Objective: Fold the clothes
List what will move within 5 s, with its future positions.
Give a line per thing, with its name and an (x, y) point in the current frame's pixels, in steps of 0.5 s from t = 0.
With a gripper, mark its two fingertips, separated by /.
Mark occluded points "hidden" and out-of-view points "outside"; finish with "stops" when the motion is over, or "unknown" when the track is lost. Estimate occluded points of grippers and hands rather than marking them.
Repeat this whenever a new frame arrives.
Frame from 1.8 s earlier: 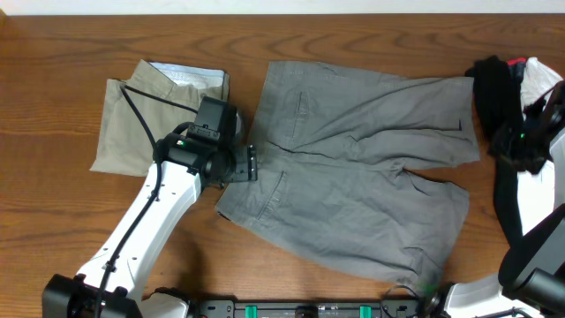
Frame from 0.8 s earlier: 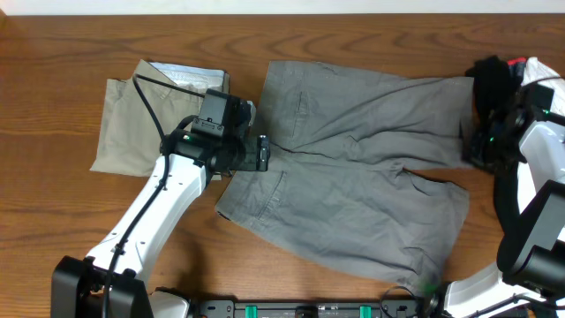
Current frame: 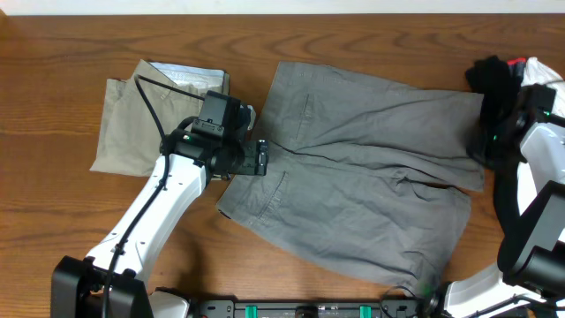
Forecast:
gray shorts: (355, 173) (355, 173) (355, 173) (356, 172) (356, 171) (356, 171) (345, 166) (331, 160) (320, 155) (320, 155) (325, 156)
robot's left gripper: (235, 155)/(268, 159) (234, 155)/(267, 159) (233, 156)/(267, 159) (233, 156)/(267, 159) (244, 112)/(280, 117) (250, 88)/(282, 94) (267, 100)/(276, 102) (243, 98)/(243, 99) (225, 98)/(226, 98) (226, 100)/(227, 100) (229, 101)/(230, 101)
robot's right gripper: (471, 148)/(476, 152) (473, 94)/(486, 105) (473, 97)/(478, 102) (473, 72)/(483, 81) (456, 102)/(467, 115) (399, 139)/(417, 146) (403, 152)/(423, 158) (411, 160)/(419, 162) (410, 146)/(422, 150) (397, 125)/(402, 126) (428, 143)/(432, 145)

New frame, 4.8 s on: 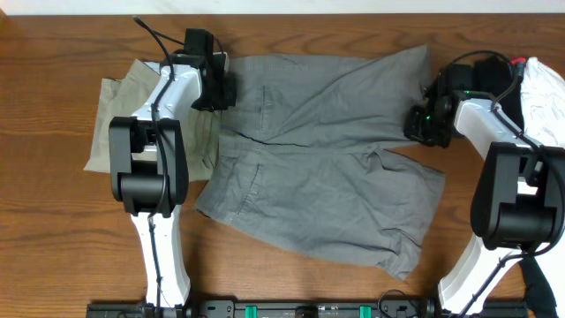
gray shorts: (320, 155) (331, 159) (342, 163) (342, 163) (342, 163) (340, 162) (337, 159) (337, 158) (337, 150) (338, 139) (338, 138)
robot's left gripper: (226, 101)/(227, 101) (229, 90)/(233, 90) (193, 80)/(225, 80) (198, 179)/(223, 175) (208, 208)/(230, 202) (217, 200)/(218, 200) (205, 178)/(206, 178) (205, 179)/(206, 179) (207, 179)/(207, 179) (211, 175)/(212, 175) (211, 176)/(212, 175)
robot's right gripper: (409, 135)/(413, 137) (445, 144)/(457, 151) (457, 127)/(484, 141) (449, 150)/(477, 166) (444, 158)/(474, 174) (424, 192)/(454, 208) (404, 217)/(430, 233) (394, 209)/(397, 211) (414, 159)/(417, 162) (402, 152)/(419, 161) (385, 209)/(405, 221)

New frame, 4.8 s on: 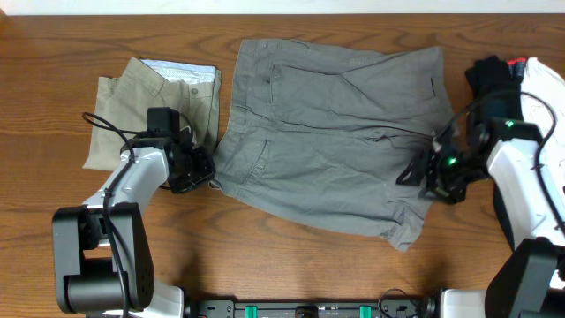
gray shorts: (338, 139) (339, 138) (340, 138) (341, 137) (339, 138) (339, 138) (339, 137) (339, 136) (328, 129) (323, 132) (329, 147)
robot's left gripper: (211, 176)/(212, 175) (211, 176)/(212, 175) (211, 176)/(212, 175) (214, 176)/(215, 176) (209, 175)/(210, 175) (209, 175)/(210, 174) (209, 173)/(210, 173) (209, 174)/(210, 173) (207, 173)/(207, 172) (198, 170)/(199, 169) (210, 202)/(212, 202)
robot's right gripper: (398, 183)/(418, 194) (381, 229)/(401, 244) (388, 231)/(407, 248) (415, 230)/(417, 232) (407, 231)/(421, 240) (403, 238)/(417, 247) (399, 230)/(412, 240) (408, 232)/(408, 232) (430, 196)/(430, 196) (462, 168)/(462, 168) (494, 171)/(494, 171)

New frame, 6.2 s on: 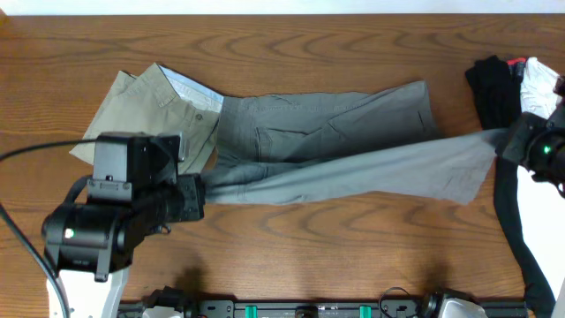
gray shorts: (346, 152) (346, 141) (337, 142) (337, 142) (339, 141) (340, 140) (342, 139) (348, 141) (356, 145) (360, 147) (359, 147)
robot's left gripper: (201, 186)/(202, 186) (215, 131)/(216, 131) (223, 110)/(224, 110) (201, 110)/(230, 112) (200, 116)/(226, 117) (202, 121)/(230, 122) (257, 127)/(260, 127) (265, 144)/(267, 144) (238, 143)/(250, 144) (267, 144)/(281, 148) (277, 183)/(288, 186)
robot's right gripper: (511, 130)/(511, 130) (486, 80)/(486, 80) (465, 67)/(465, 67) (412, 95)/(430, 100) (408, 98)/(416, 98) (412, 92)/(429, 95) (403, 105)/(405, 106) (382, 165)/(384, 166) (439, 175)/(441, 177) (408, 117)/(414, 119) (355, 128)/(357, 128)

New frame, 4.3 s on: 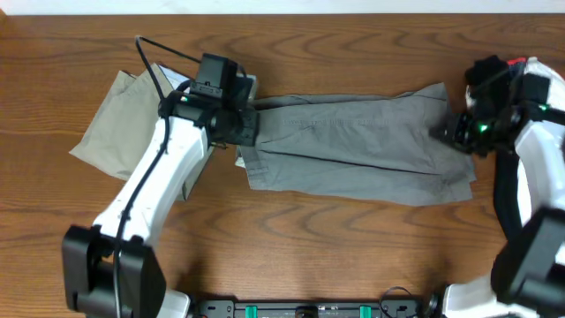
gray shorts: (360, 147) (360, 147) (358, 148) (358, 149) (358, 149) (353, 146) (352, 141) stops
robot's left gripper: (243, 128)/(261, 131) (277, 176)/(289, 180) (276, 183)/(286, 187) (274, 184)/(283, 188) (273, 184)/(283, 188) (271, 185)/(281, 189) (269, 188)/(278, 192) (265, 185)/(276, 188) (195, 118)/(220, 113) (212, 147)/(235, 138) (236, 151)/(256, 144)
robot's right gripper: (429, 129)/(434, 132) (364, 129)/(368, 130) (389, 108)/(392, 109) (438, 110)/(439, 111) (352, 135)/(353, 135) (299, 142)/(299, 143) (349, 97)/(349, 98) (431, 97)/(431, 97) (464, 63)/(466, 64) (402, 126)/(417, 130) (373, 144)/(390, 147)

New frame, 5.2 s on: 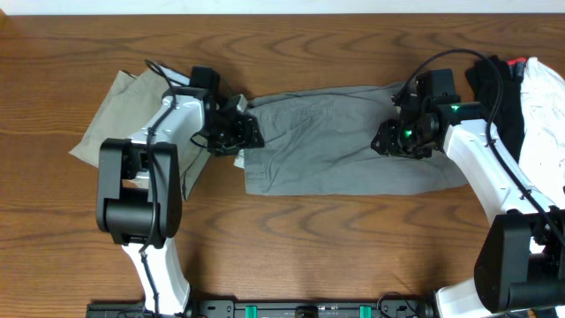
gray shorts: (353, 140) (365, 143) (341, 146) (288, 139) (284, 143) (274, 144) (280, 145) (310, 147) (344, 149) (371, 150) (378, 151)
robot's left gripper: (245, 149)/(265, 145) (268, 158)/(269, 158) (231, 123)/(232, 123) (213, 101)/(214, 101) (182, 114)/(201, 114) (147, 132)/(175, 125) (156, 140)/(181, 131) (166, 129)/(193, 120) (239, 144)/(265, 138) (256, 147)/(280, 140) (291, 153)/(292, 153)
robot's right gripper: (373, 145)/(390, 147) (374, 144)/(390, 146) (375, 145)/(390, 147) (374, 145)/(391, 148) (363, 140)/(379, 142) (349, 140)/(368, 139) (353, 154)/(353, 154) (431, 156)/(433, 156) (442, 158)/(444, 159) stops

